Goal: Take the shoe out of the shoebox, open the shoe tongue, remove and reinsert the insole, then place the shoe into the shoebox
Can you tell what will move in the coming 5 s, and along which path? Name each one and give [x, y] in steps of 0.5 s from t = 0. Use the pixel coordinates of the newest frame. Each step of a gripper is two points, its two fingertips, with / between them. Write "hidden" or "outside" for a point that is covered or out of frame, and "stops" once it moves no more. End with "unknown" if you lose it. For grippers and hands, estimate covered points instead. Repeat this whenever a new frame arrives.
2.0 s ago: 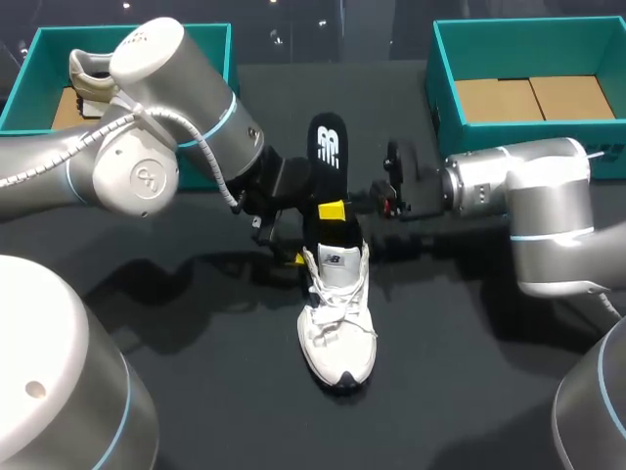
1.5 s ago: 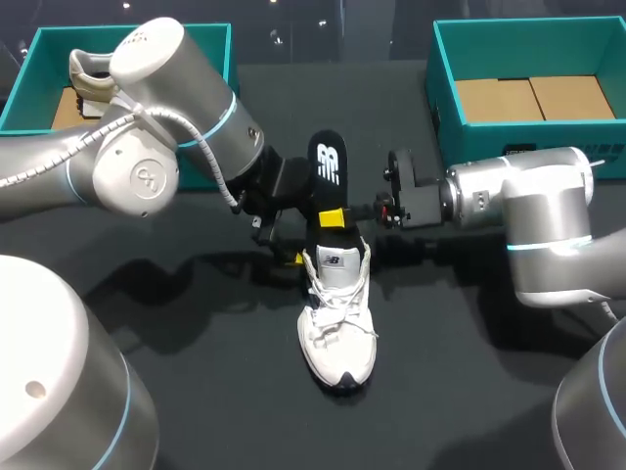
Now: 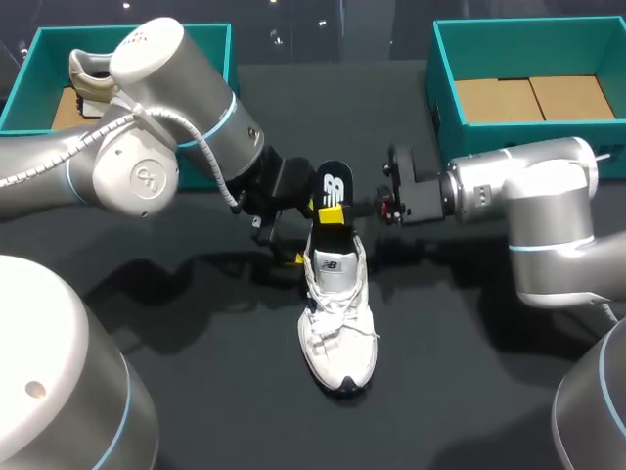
white sneaker: [336, 303] [336, 303] [336, 303] [336, 303] [336, 303] [336, 302] [336, 302] [335, 302] [358, 292] stops
black insole: [335, 251] [336, 265] [337, 277] [337, 287] [336, 294] [336, 294] [336, 295] [335, 300] [357, 288] stops
robot's right gripper: [318, 220]/[318, 219] [318, 247]/[318, 246] [321, 223]/[321, 219] [320, 239]/[320, 239] [316, 235]/[318, 229] [325, 222]/[328, 216] [324, 230]/[324, 230] [322, 244]/[322, 244] [320, 229]/[323, 224] [322, 241]/[323, 240] [321, 235]/[326, 228]

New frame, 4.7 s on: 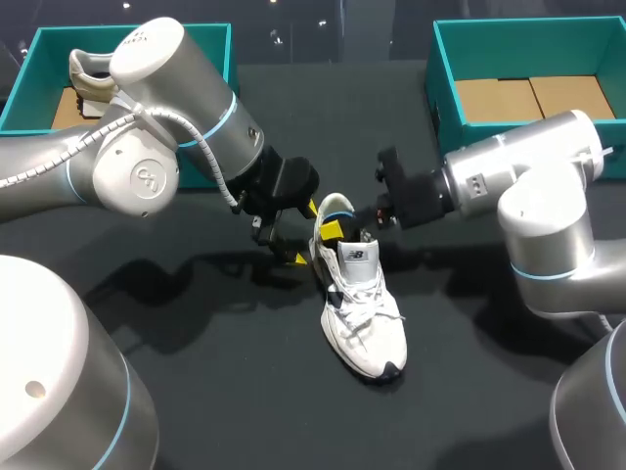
robot's left gripper: [311, 222]/[302, 263] [309, 221]/[299, 263] [295, 216]/[282, 259] [259, 203]/[243, 245] [216, 185]/[191, 224] [174, 151]/[140, 187] stops
robot's right gripper: [320, 235]/[322, 231] [325, 232]/[332, 223] [345, 221]/[355, 213] [370, 202]/[378, 201] [369, 188]/[382, 191] [359, 188]/[360, 188] [354, 194]/[354, 194] [319, 218]/[319, 218] [325, 218]/[325, 218] [338, 231]/[338, 231] [344, 250]/[344, 250]

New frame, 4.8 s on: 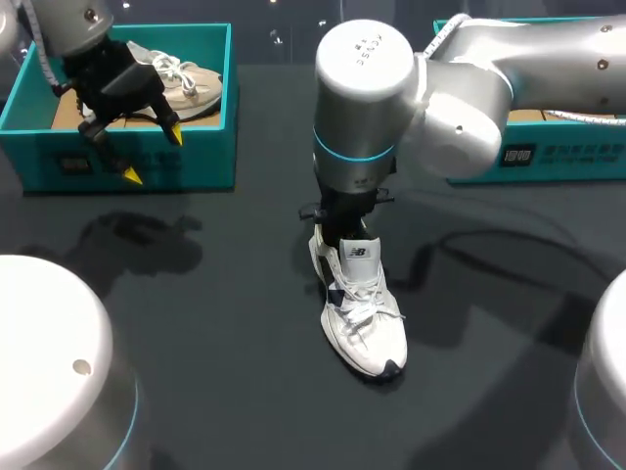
robot's right gripper: [341, 240]/[341, 240] [346, 265]/[346, 265] [345, 266]/[345, 266] [347, 228]/[347, 228] [341, 214]/[341, 214] [336, 215]/[336, 215] [338, 238]/[338, 238] [343, 269]/[343, 269] [340, 253]/[340, 253] [343, 256]/[343, 256] [351, 280]/[351, 280]

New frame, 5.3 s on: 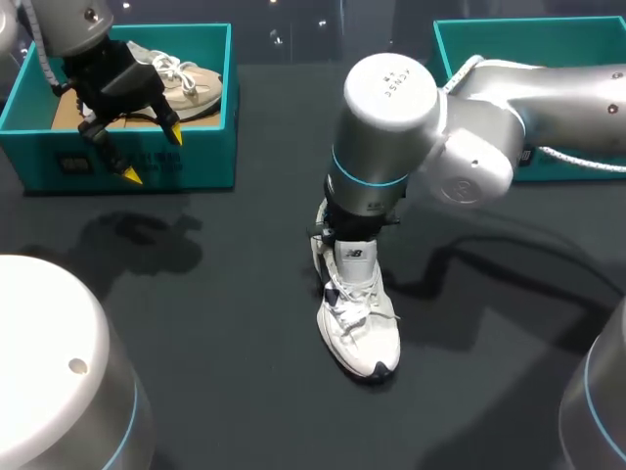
robot's right gripper: [343, 258]/[343, 258] [339, 228]/[339, 228] [336, 218]/[336, 218] [336, 239]/[336, 239] [340, 270]/[340, 270] [333, 230]/[333, 230] [333, 236]/[333, 236] [336, 261]/[336, 261] [341, 250]/[341, 250] [341, 225]/[341, 225] [337, 250]/[337, 250]

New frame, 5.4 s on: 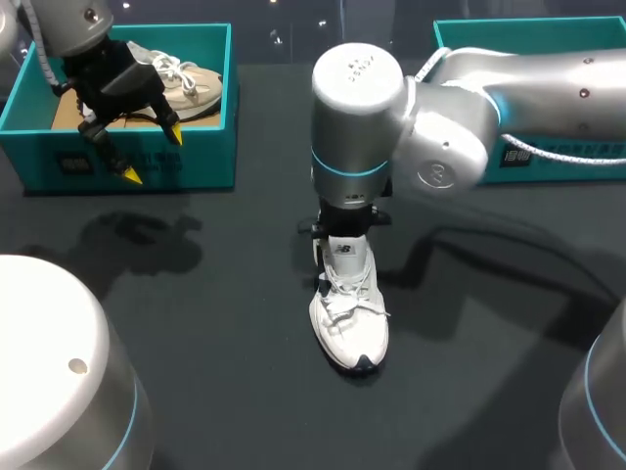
robot's right gripper: [340, 259]/[340, 259] [344, 225]/[344, 225] [336, 210]/[336, 210] [333, 227]/[333, 227] [338, 254]/[338, 254] [347, 241]/[347, 241] [343, 239]/[343, 239] [342, 265]/[342, 265] [346, 264]/[346, 264] [342, 226]/[342, 226] [336, 211]/[336, 211]

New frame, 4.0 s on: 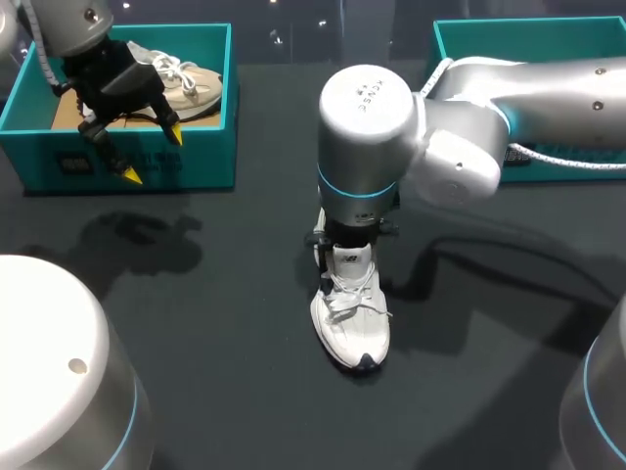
white sneaker: [348, 285] [348, 285] [349, 284] [354, 281] [359, 278] [363, 275] stops
black insole: hidden hidden [348, 287] hidden hidden hidden hidden [362, 278] hidden hidden hidden
robot's right gripper: [346, 264]/[346, 264] [342, 226]/[342, 226] [336, 211]/[336, 211] [333, 208]/[333, 208] [336, 222]/[336, 222] [343, 239]/[343, 239] [350, 225]/[350, 225] [343, 211]/[343, 211] [332, 213]/[332, 213] [337, 239]/[337, 239] [351, 258]/[351, 258]

